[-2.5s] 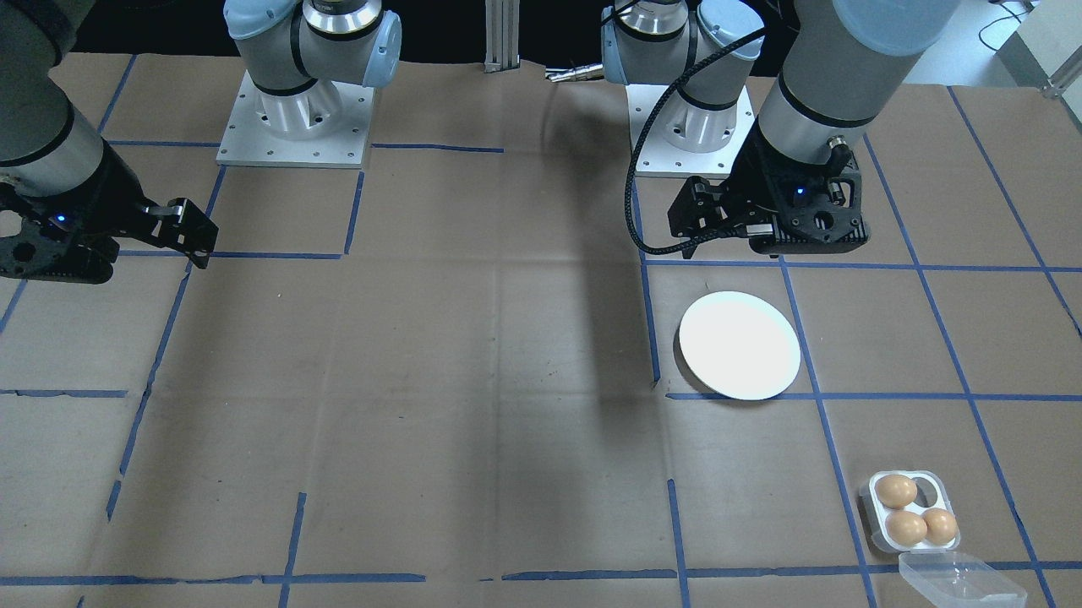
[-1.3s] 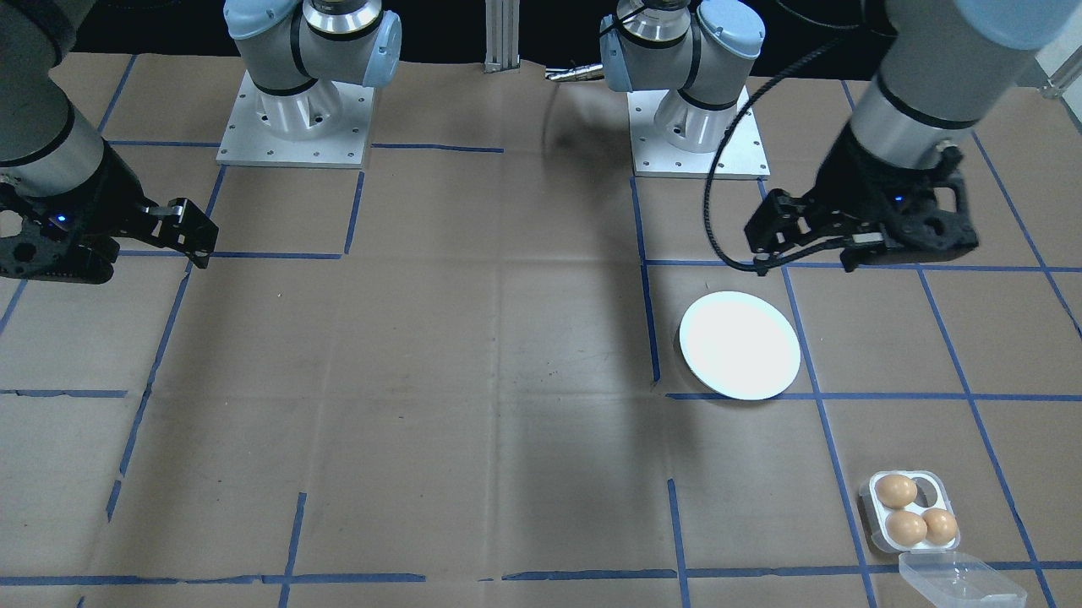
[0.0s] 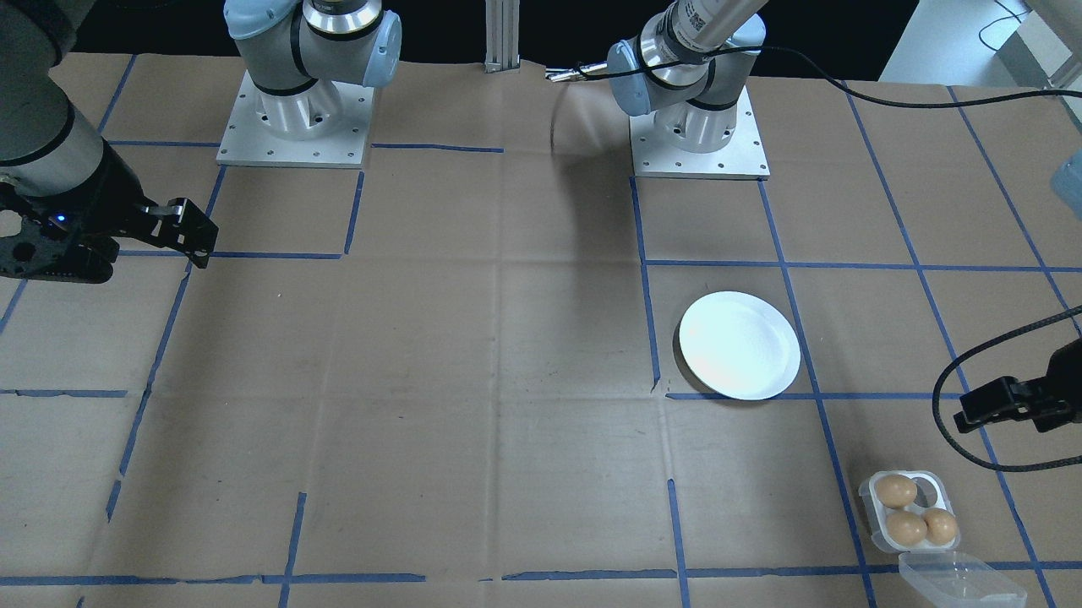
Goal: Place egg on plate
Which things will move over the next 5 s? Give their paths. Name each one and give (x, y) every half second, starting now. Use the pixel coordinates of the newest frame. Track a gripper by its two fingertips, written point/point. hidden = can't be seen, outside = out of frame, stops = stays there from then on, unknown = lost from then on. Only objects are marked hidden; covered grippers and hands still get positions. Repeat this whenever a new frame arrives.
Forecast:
brown egg: (896, 490) (896, 490) (897, 491) (897, 492) (899, 494) (901, 495) (903, 496) (914, 470) (927, 443) (866, 397) (761, 340)
robot's left gripper: (1035, 424)/(963, 425) (975, 465)/(908, 465) (946, 488)/(882, 488) (936, 489)/(879, 489) (926, 490)/(881, 490) (916, 491)/(885, 491) (908, 492)/(891, 492) (909, 487)/(903, 487) (927, 455)/(922, 455) (868, 384)/(863, 384) (758, 332)/(754, 333)

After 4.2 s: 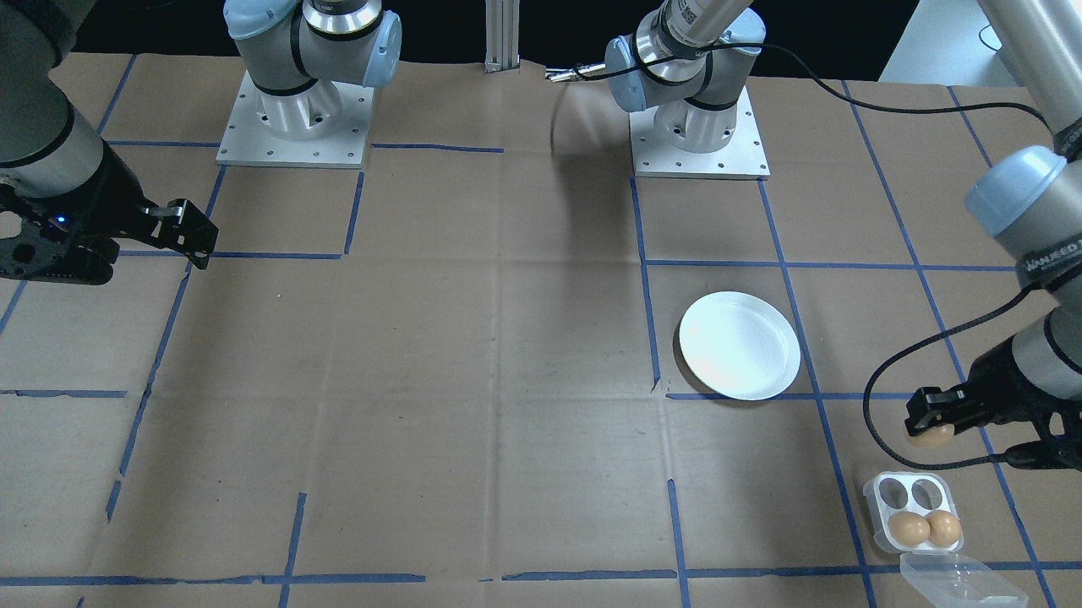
brown egg: (931, 432) (827, 376) (748, 337) (737, 346) (727, 354) (717, 353) (707, 337) (698, 321) stops
robot's left gripper: (928, 430)/(922, 430) (816, 358)/(812, 359) (745, 338)/(740, 339) (765, 341)/(708, 344) (794, 329)/(732, 334) (843, 278)/(771, 282) (936, 309)/(856, 306) (1046, 409)/(958, 392) outside/(1001, 447) (1058, 510)/(989, 445) (1013, 530)/(966, 459)

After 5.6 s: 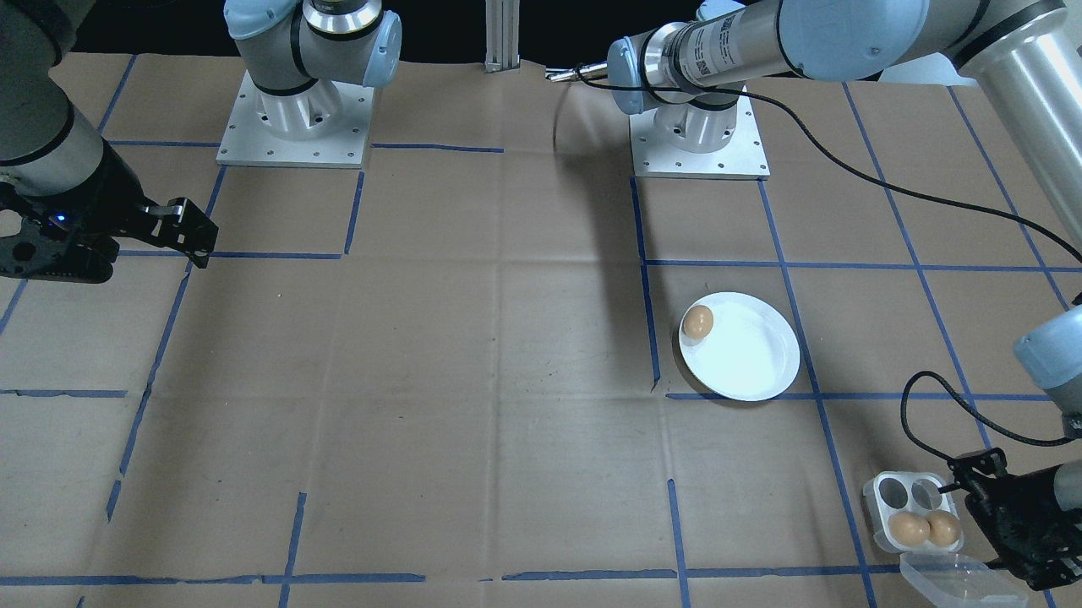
brown egg: (943, 527) (943, 527) (943, 527) (943, 528) (942, 528) (942, 529) (943, 530) (925, 473) (906, 412) (884, 354) (822, 351)
robot's left gripper: (992, 559)/(948, 491) (982, 564)/(939, 498) (968, 560)/(927, 497) (969, 559)/(929, 500) (961, 549)/(933, 508) (955, 543)/(934, 513) (952, 539)/(938, 519) (972, 527)/(956, 506) (977, 461)/(961, 440) (890, 359)/(874, 341) (794, 337)/(779, 321)

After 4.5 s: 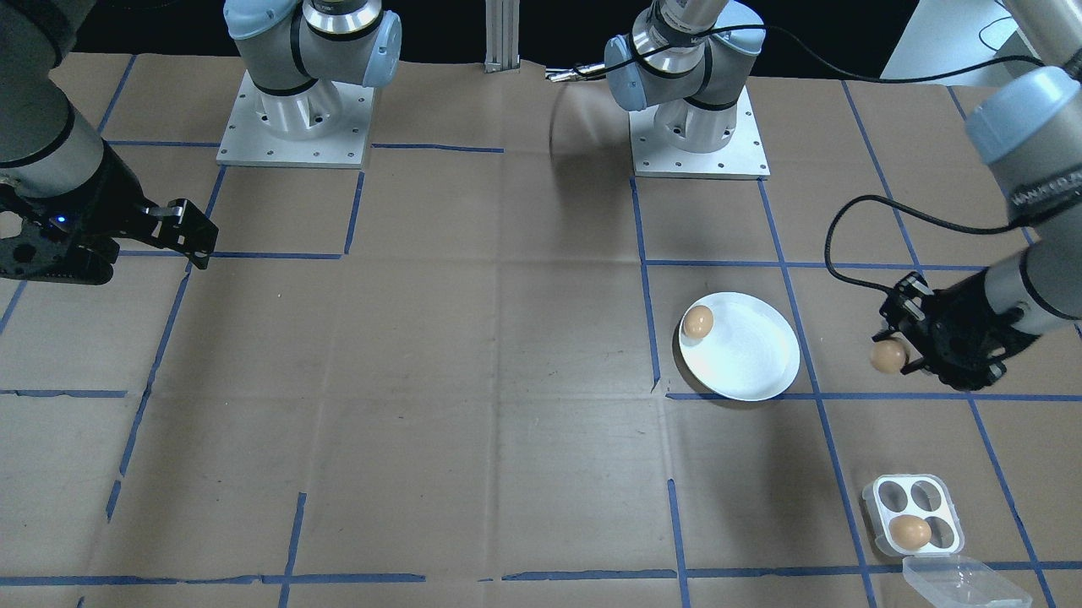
brown egg: (888, 355) (825, 351) (763, 347) (741, 352) stops
robot's left gripper: (896, 362)/(880, 344) (797, 336)/(782, 321) (781, 353)/(739, 311) (794, 358)/(747, 315) (850, 376)/(790, 335) (908, 407)/(835, 373) (1001, 472)/(923, 460) (1025, 525)/(954, 531) (958, 529)/(894, 540) (956, 536)/(891, 542) (944, 539)/(896, 542)

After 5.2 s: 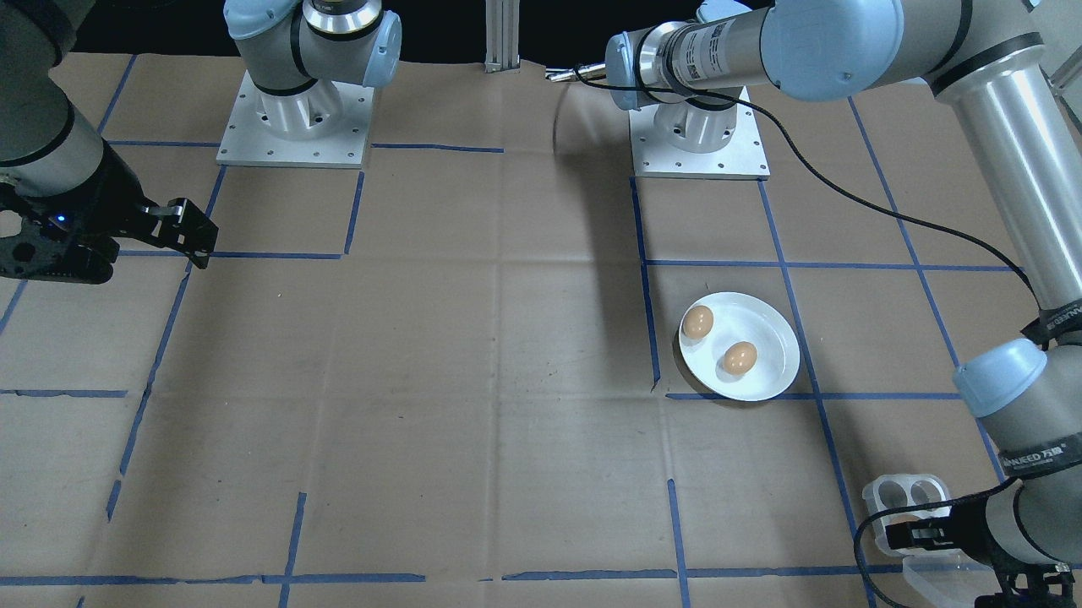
brown egg: (739, 358) (739, 358) (739, 358) (739, 358) (741, 359) (742, 360) (734, 359) (725, 357) (709, 356) (700, 356) (700, 356)
brown egg: hidden hidden hidden hidden hidden (818, 309) (796, 324) (768, 343) (759, 369) (762, 382) (762, 382)
robot's left gripper: (941, 538)/(896, 541) (931, 534)/(899, 535) (922, 530)/(906, 531) (945, 513)/(930, 514) (947, 427)/(934, 428) (842, 320)/(831, 321) (783, 332)/(771, 333) (802, 338)/(746, 345) (820, 322)/(760, 330) (852, 256)/(785, 266) (837, 225)/(766, 237)

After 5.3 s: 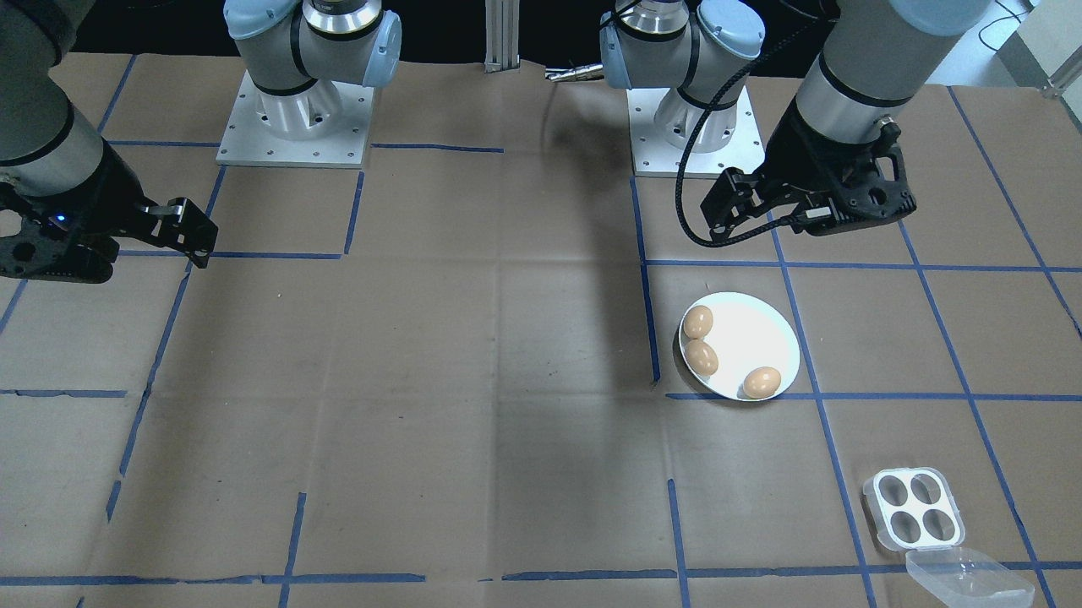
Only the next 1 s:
robot's left gripper: (793, 227)/(721, 240) (762, 222)/(686, 232) (763, 218)/(685, 221)

